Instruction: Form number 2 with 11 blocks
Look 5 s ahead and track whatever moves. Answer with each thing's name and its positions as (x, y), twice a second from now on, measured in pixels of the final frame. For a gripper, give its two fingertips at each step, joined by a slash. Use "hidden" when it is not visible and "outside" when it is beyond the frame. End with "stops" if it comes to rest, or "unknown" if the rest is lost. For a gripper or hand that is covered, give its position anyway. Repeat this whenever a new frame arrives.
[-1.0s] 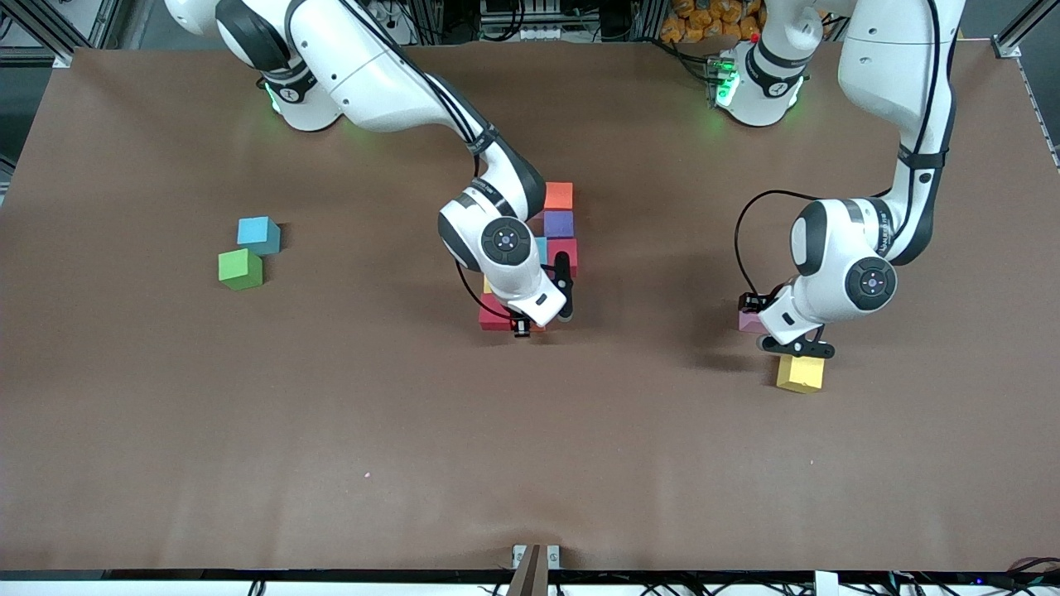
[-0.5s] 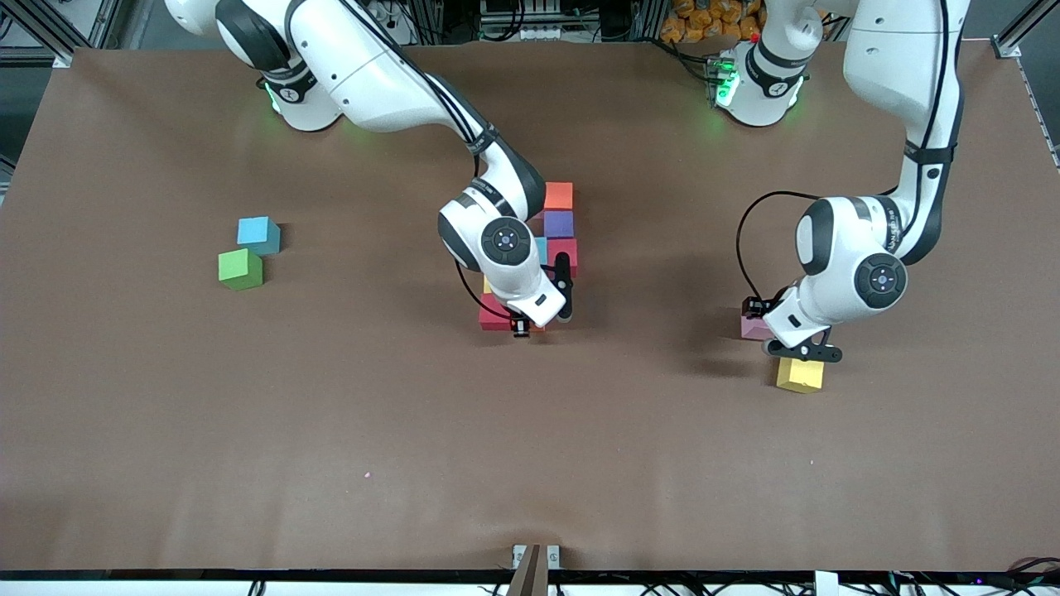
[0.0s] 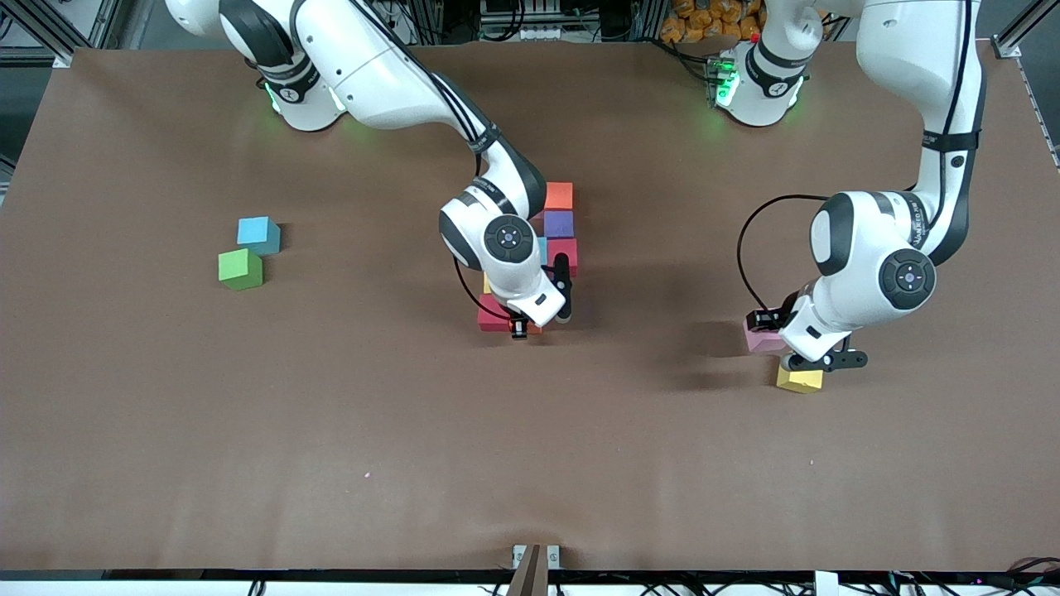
pink block: (762, 334) (753, 334) (740, 332) (713, 336) (668, 335) (623, 337) (585, 335) (569, 326) (563, 321) stops
robot's left gripper: (754, 328)/(782, 326) (742, 332)/(769, 326) (735, 337)/(756, 324) (709, 343)/(726, 324) (663, 347)/(674, 323) (619, 352)/(623, 326) (583, 350)/(581, 324) (564, 336)/(562, 311) (558, 331)/(557, 307) stops
robot's right gripper: (521, 330)/(520, 305) (523, 334)/(523, 294) (525, 335)/(525, 294) (516, 347)/(519, 303) (464, 367)/(477, 320) (305, 349)/(328, 303) (212, 334)/(239, 293) (184, 322)/(223, 295) (140, 310)/(189, 290) (108, 266)/(162, 258) (50, 210)/(113, 210)

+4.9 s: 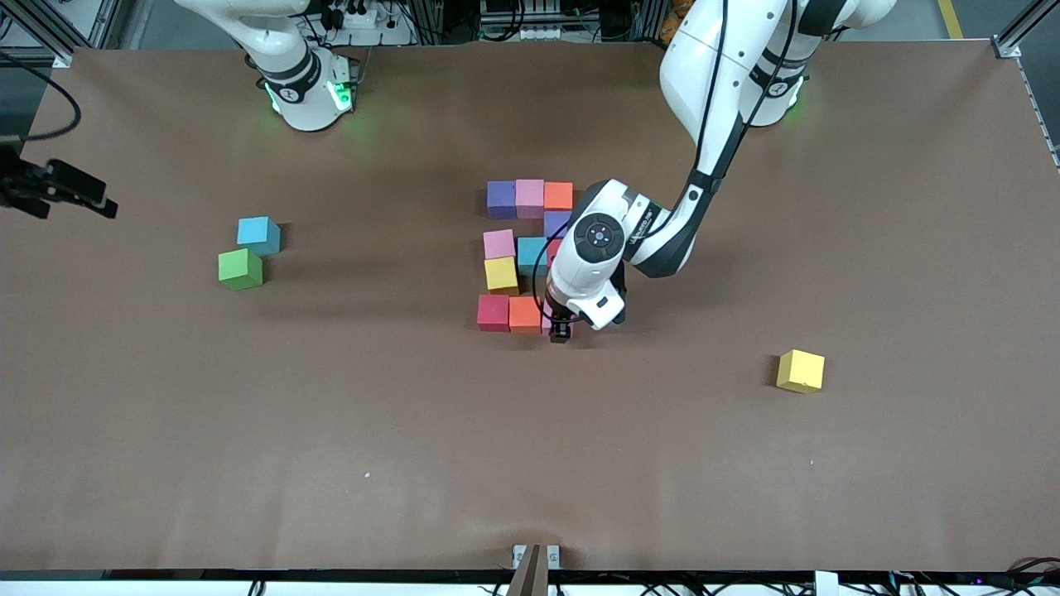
robot's left gripper: (553, 333)/(553, 301) (553, 344)/(554, 302) (586, 352)/(600, 309) (689, 333)/(724, 296) (820, 281)/(869, 257) (902, 208)/(963, 200) (921, 179)/(991, 170) (915, 203)/(985, 195) (905, 221)/(974, 213) stops
robot's right gripper: (54, 215)/(116, 214) (46, 202)/(110, 203) (57, 200)/(122, 201) (48, 201)/(115, 204) (59, 205)/(128, 206) (67, 208)/(137, 208) (60, 213)/(130, 215) (59, 216)/(130, 218) (60, 217)/(131, 218) stops

